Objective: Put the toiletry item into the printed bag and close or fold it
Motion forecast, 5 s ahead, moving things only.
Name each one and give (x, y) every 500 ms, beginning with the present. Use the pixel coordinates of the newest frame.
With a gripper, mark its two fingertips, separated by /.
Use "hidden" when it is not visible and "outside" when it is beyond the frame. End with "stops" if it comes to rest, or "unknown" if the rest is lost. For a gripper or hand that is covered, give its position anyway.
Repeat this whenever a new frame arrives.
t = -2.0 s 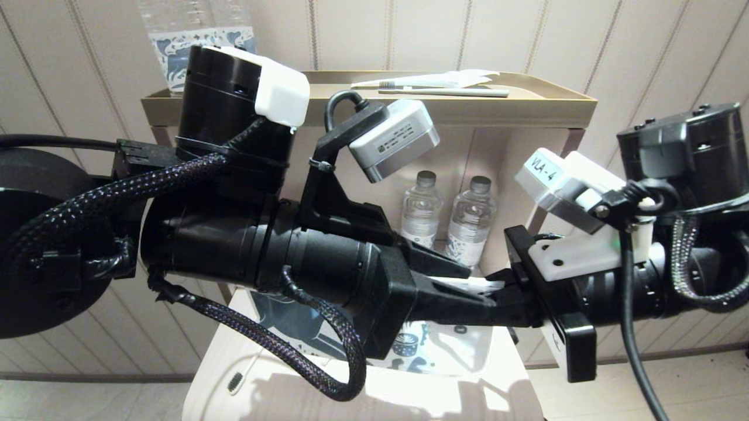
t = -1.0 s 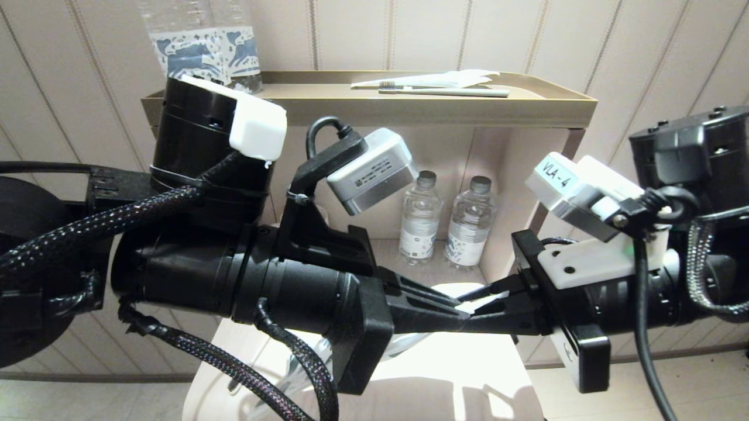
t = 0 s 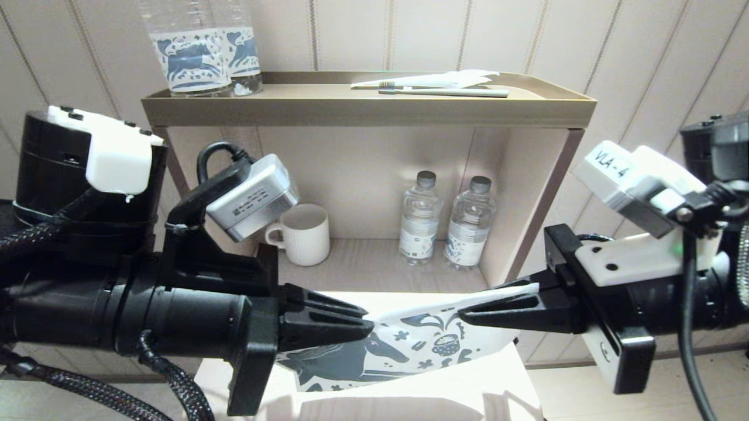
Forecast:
horse-printed zip bag: (396, 344) (402, 353) (405, 359) (402, 355) (401, 351) (398, 349) (394, 346) (394, 343) (394, 340) (396, 340) (399, 344)
robot's left gripper: (368, 318)/(370, 322) (321, 340)/(323, 344) (293, 350)/(294, 354) (292, 336)/(293, 340) (287, 326)/(302, 383) (292, 331)/(308, 420) (316, 324)/(332, 407) (325, 357)/(325, 360) (333, 338)/(334, 341) (368, 341)/(369, 344) (374, 344)/(374, 347)
robot's right gripper: (464, 308)/(464, 304) (470, 311)/(469, 307) (477, 306)/(477, 303) (477, 307)/(477, 303) (475, 305)/(474, 302) (474, 307)/(474, 303) (470, 304)/(469, 300) (467, 304)/(466, 301) (458, 312)/(457, 309) (435, 324)/(434, 321) (444, 321)/(444, 318)

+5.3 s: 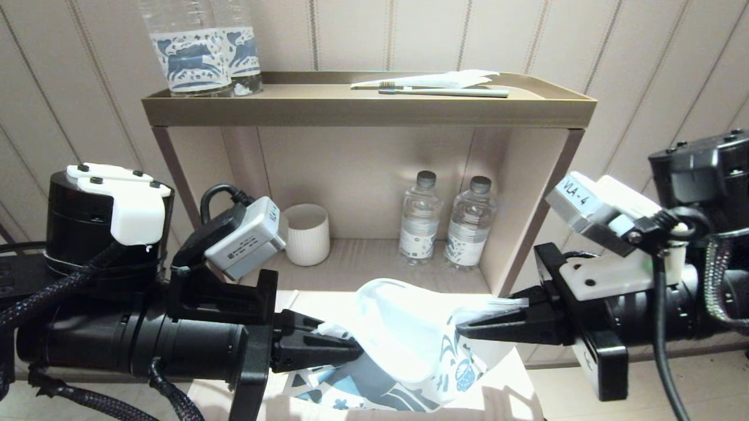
horse-printed zip bag: (401, 346) (407, 342) (427, 321) (452, 291) (457, 286) (453, 289) (452, 291) (451, 291) (451, 291) (453, 287) (446, 291)
white toothbrush with dark bristles: (264, 340) (264, 340) (264, 340) (264, 340) (264, 340) (264, 340) (264, 340) (264, 340) (264, 340) (268, 340) (264, 297)
robot's left gripper: (367, 344)/(367, 347) (360, 324)/(373, 368) (309, 319)/(331, 395) (255, 330)/(261, 342) (251, 313)/(259, 319) (243, 313)/(278, 332) (247, 316)/(291, 338) (250, 317)/(296, 341) (259, 325)/(285, 338) (275, 331)/(277, 332) (278, 287)/(280, 288)
robot's right gripper: (457, 327)/(457, 323) (461, 324)/(460, 321) (486, 306)/(486, 303) (521, 268)/(520, 265) (523, 266)/(523, 263) (518, 272)/(518, 269) (515, 274)/(515, 271) (515, 274)/(515, 272) (514, 273)/(514, 270) (516, 270)/(516, 268) (512, 275)/(511, 273)

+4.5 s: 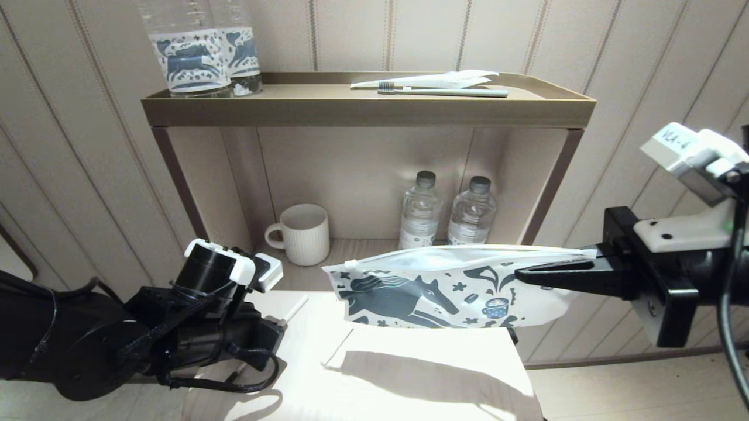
horse-printed zip bag: (453, 287) (445, 291) (434, 299) (430, 313) (428, 318) (426, 320) (424, 321) (422, 322) (420, 324) (418, 327) (415, 330)
white toothbrush with dark bristles: (268, 340) (264, 294) (303, 212) (378, 211) (451, 235) (475, 255) (479, 262) (481, 265) (481, 265) (476, 268) (462, 283)
robot's left gripper: (275, 331)/(277, 332) (278, 281)/(281, 282) (310, 194)/(313, 195) (392, 185)/(395, 186) (476, 222)/(481, 224) (491, 246)/(495, 248) (492, 256)/(496, 258) (498, 258)/(502, 262) (497, 259)/(501, 263) (495, 263)/(498, 267) (483, 280)/(486, 283)
robot's right gripper: (517, 270)/(516, 267) (511, 275)/(510, 272) (497, 288)/(497, 284) (488, 301)/(488, 298) (484, 304)/(484, 301) (483, 304)/(483, 301) (482, 306)/(482, 302) (480, 306)/(480, 303) (477, 308)/(477, 304) stops

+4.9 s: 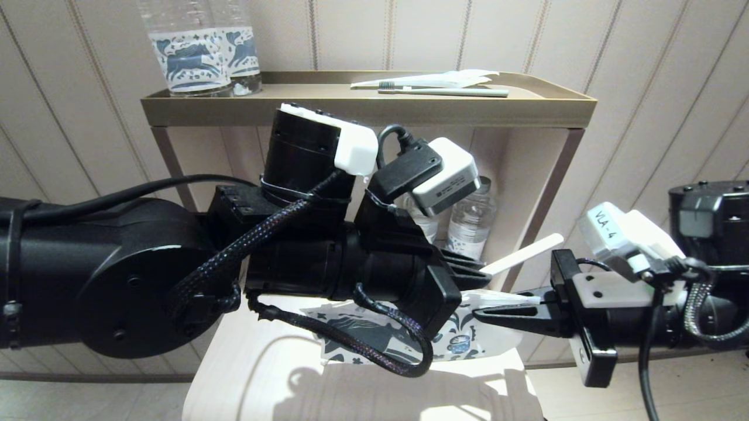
horse-printed zip bag: (417, 327) (411, 337) (408, 344) (409, 348) (410, 349) (413, 326) (417, 322) (427, 303) (440, 281) (449, 270) (452, 268)
white toothbrush with dark bristles: (468, 278) (444, 295) (421, 302) (409, 308) (407, 311) hidden hidden hidden hidden hidden hidden
robot's left gripper: (487, 272)/(490, 276) (463, 291)/(466, 294) (441, 295)/(444, 299) (427, 299)/(430, 303) (426, 305)/(428, 308) (414, 282)/(442, 328) (381, 255)/(425, 318) (288, 281)/(314, 310) (272, 335)/(275, 337) (284, 332)/(320, 352) (303, 331)/(349, 356)
robot's right gripper: (474, 312)/(474, 309) (473, 311)/(473, 308) (473, 311)/(473, 307) (472, 310)/(472, 307) (472, 310)/(472, 307) (472, 310)/(472, 306) (474, 306)/(474, 302) (482, 287)/(482, 284) (493, 265)/(493, 262) (504, 250)/(504, 247) (505, 250)/(505, 247)

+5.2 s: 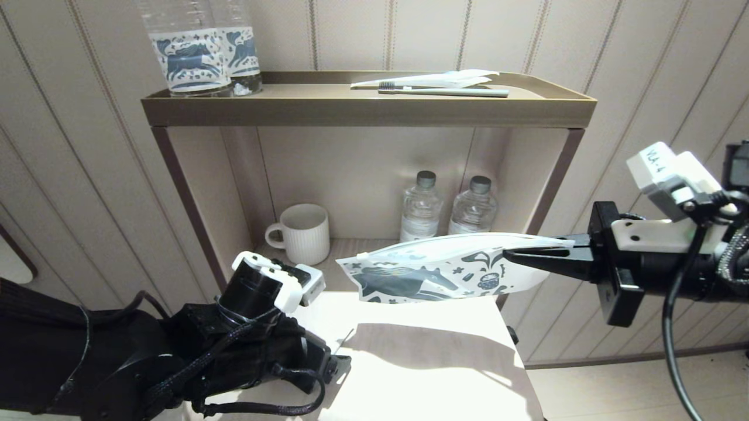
horse-printed zip bag: (452, 268) (452, 269) (450, 275) (447, 281) (445, 288) (439, 295) (434, 303) (430, 308) (429, 311) (429, 319) (427, 323)
small white toothpaste tube: (336, 346) (338, 346) (324, 316) (310, 283) (295, 250) (358, 246) (421, 241) (435, 278) (439, 299) (446, 303) (443, 306)
robot's left gripper: (304, 333)/(352, 359) (308, 334)/(355, 361) (325, 349)/(345, 361) (340, 359)/(341, 359) (294, 264)/(295, 264) (346, 194)/(347, 195) (417, 248)/(419, 249) (428, 291)/(429, 292) (428, 306)/(429, 308) (437, 306)/(438, 308) (436, 314)/(437, 316)
robot's right gripper: (505, 250)/(506, 248) (505, 251)/(505, 249) (508, 249)/(508, 246) (508, 250)/(508, 248) (501, 268)/(501, 265) (491, 284)/(491, 281) stops

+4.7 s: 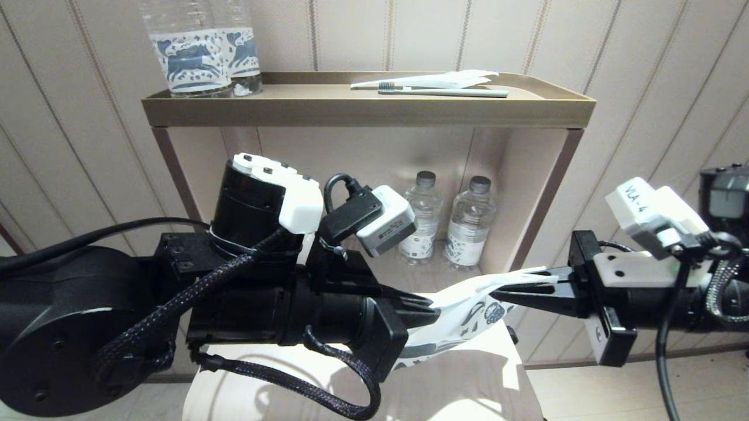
horse-printed zip bag: (428, 322) (426, 323) (423, 326) (426, 327) (444, 331) (429, 324) (414, 319) (402, 319) (401, 321) (398, 323) (395, 326)
small white toothpaste tube: (449, 304) (440, 307) (432, 308) (439, 304) (463, 304) (425, 295) (396, 277) (394, 263) (415, 285) (428, 295) (430, 290)
robot's left gripper: (439, 311)/(440, 312) (433, 314)/(434, 316) (423, 314)/(424, 315) (430, 313)/(432, 315) (460, 322)/(461, 324) (425, 320)/(426, 321) (393, 294)/(394, 295) (388, 283)/(389, 284) (415, 309)/(416, 311) (430, 308)/(431, 309) (425, 320)/(427, 321)
robot's right gripper: (488, 288)/(488, 285) (488, 288)/(488, 285) (483, 290)/(483, 287) (482, 292)/(482, 288) (481, 294)/(481, 291) (478, 295)/(478, 292) (469, 294)/(469, 291) (452, 298)/(452, 296) (450, 301)/(450, 298) (450, 303)/(450, 300) (447, 307)/(448, 304)

